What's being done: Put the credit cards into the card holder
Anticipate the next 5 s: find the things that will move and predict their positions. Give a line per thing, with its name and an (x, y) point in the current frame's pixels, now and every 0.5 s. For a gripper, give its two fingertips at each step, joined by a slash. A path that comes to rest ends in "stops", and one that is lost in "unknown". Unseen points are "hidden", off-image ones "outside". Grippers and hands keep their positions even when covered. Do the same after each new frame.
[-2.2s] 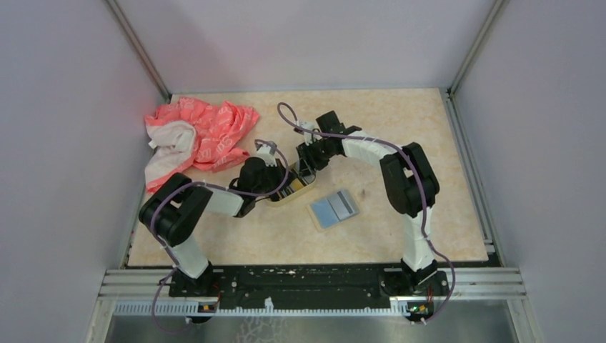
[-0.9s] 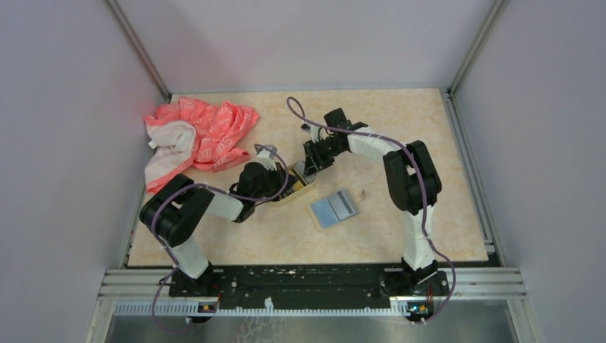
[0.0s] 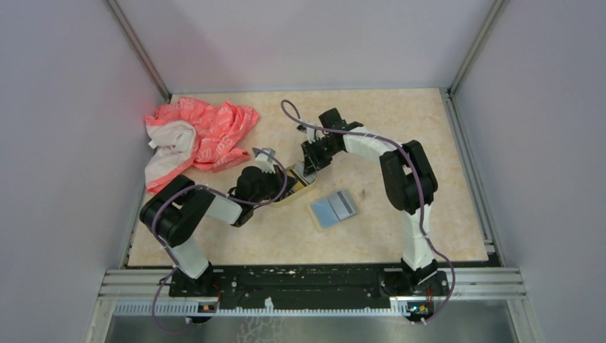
silver credit card: (305, 171) (305, 171) (305, 171) (305, 169) (307, 165) (311, 158) (316, 156) (313, 162) (301, 179) (294, 194) (294, 201)
robot's left gripper: (297, 180)/(297, 180) (297, 180)/(297, 180) (297, 180)/(297, 180) (297, 180)/(297, 180) (297, 181)/(297, 181) (308, 171)/(308, 171) (309, 175)/(310, 176) (289, 185)/(295, 191) (280, 190)/(287, 204) (281, 194)/(285, 200) (284, 200)/(284, 200)
robot's right gripper: (304, 175)/(307, 173) (304, 174)/(307, 172) (307, 171)/(310, 170) (310, 169)/(310, 169) (312, 166)/(312, 166) (317, 158)/(317, 157) (323, 158)/(323, 158) (320, 164)/(320, 164) (303, 182)/(303, 182) (297, 195)/(297, 195) (298, 200)/(297, 200)

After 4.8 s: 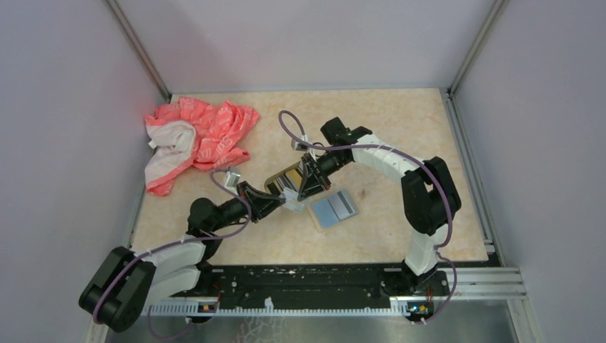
silver credit card: (294, 200) (294, 202) (293, 205) (293, 208) (290, 212) (289, 213) (288, 213) (288, 213) (291, 218) (305, 217) (318, 214)
beige oval tray of cards: (291, 181) (291, 181) (291, 181) (291, 181) (291, 181) (292, 182) (292, 182) (303, 172) (318, 159) stops
robot's left gripper: (284, 199)/(284, 199) (285, 201)/(285, 201) (286, 203)/(286, 204) (288, 208)/(288, 208) (284, 212)/(284, 212) (282, 213)/(282, 213) (281, 213)/(281, 213) (282, 214)/(282, 214) (286, 217)/(286, 217) (299, 215)/(299, 215) (314, 212)/(314, 212)
robot's right gripper: (297, 199)/(297, 199) (298, 201)/(297, 198) (296, 202)/(296, 201) (295, 205)/(295, 204) (307, 178)/(317, 160) (302, 171)/(314, 160) (307, 170)/(313, 165) (320, 159)/(325, 157) (334, 151)/(347, 150) (335, 142)/(350, 136) (348, 195)/(357, 173)

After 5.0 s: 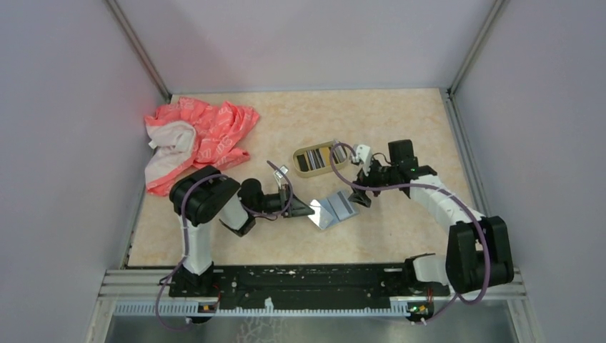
silver credit card: (319, 214) (323, 213) (325, 214) (325, 215) (326, 213) (327, 214) (327, 215) (328, 213) (332, 209) stops
robot's right gripper: (349, 197)/(357, 176) (344, 204)/(350, 188) (345, 204)/(351, 190) stops

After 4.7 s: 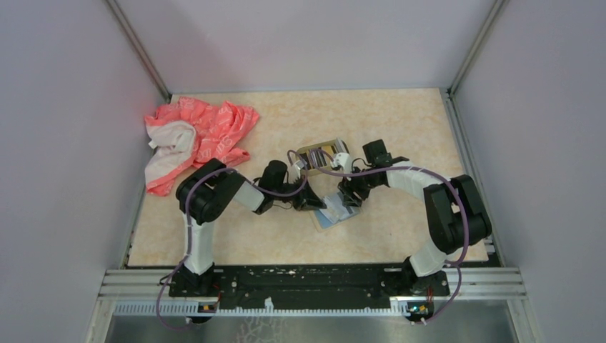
silver credit card: (333, 208) (332, 209) (329, 216) (326, 223) (323, 229) (324, 228) (330, 222) (332, 220) (328, 225) stops
robot's left gripper: (326, 207)/(326, 207) (325, 208)/(325, 208) (321, 214)/(321, 214) (319, 218)/(319, 218) (317, 227)/(317, 227) (318, 228)/(318, 228) (318, 214)/(318, 214) (325, 220)/(325, 220) (321, 225)/(321, 225) stops
robot's right gripper: (343, 204)/(347, 192) (340, 204)/(344, 192) (337, 203)/(341, 192) (336, 206)/(340, 195) (335, 209)/(338, 199) stops

